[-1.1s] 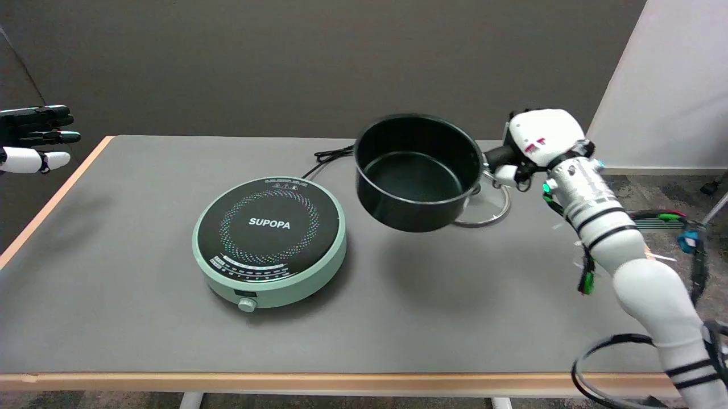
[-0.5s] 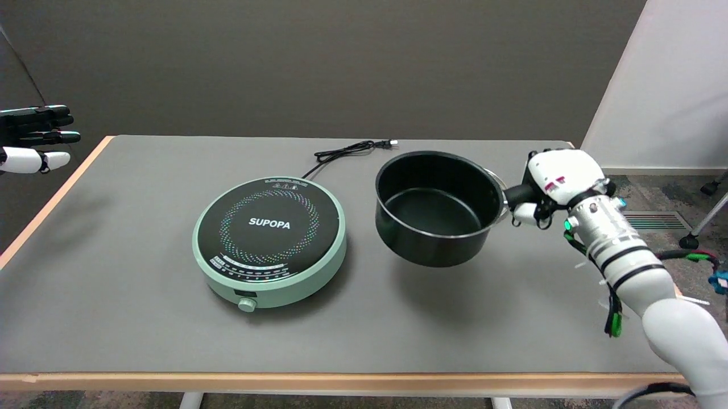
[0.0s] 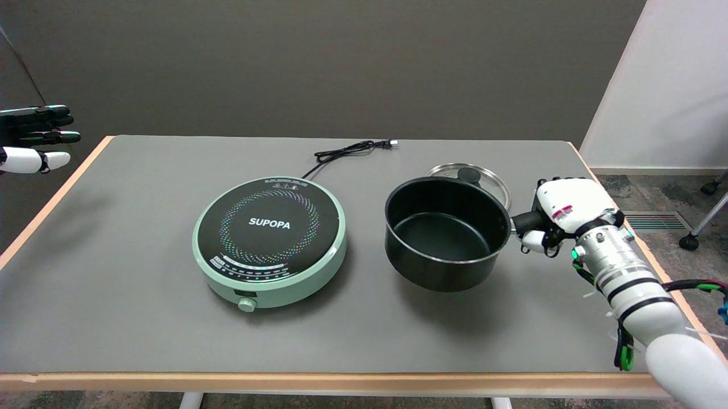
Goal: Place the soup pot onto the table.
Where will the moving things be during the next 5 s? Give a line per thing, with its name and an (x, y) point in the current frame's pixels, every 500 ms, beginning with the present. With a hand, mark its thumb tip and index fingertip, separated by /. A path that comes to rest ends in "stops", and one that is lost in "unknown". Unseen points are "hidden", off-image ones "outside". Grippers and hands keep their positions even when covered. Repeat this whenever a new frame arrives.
black soup pot with long handle: (460, 233) (466, 246) (469, 255) stops
right robot hand: (526, 236)/(541, 219) (534, 251)/(549, 235) (537, 265)/(552, 249) (539, 272)/(554, 256) (531, 271)/(545, 244) (528, 284)/(534, 220) (529, 277)/(536, 175) (529, 244)/(544, 116) (521, 202)/(564, 82) (513, 159)/(584, 50) (537, 134)/(619, 35)

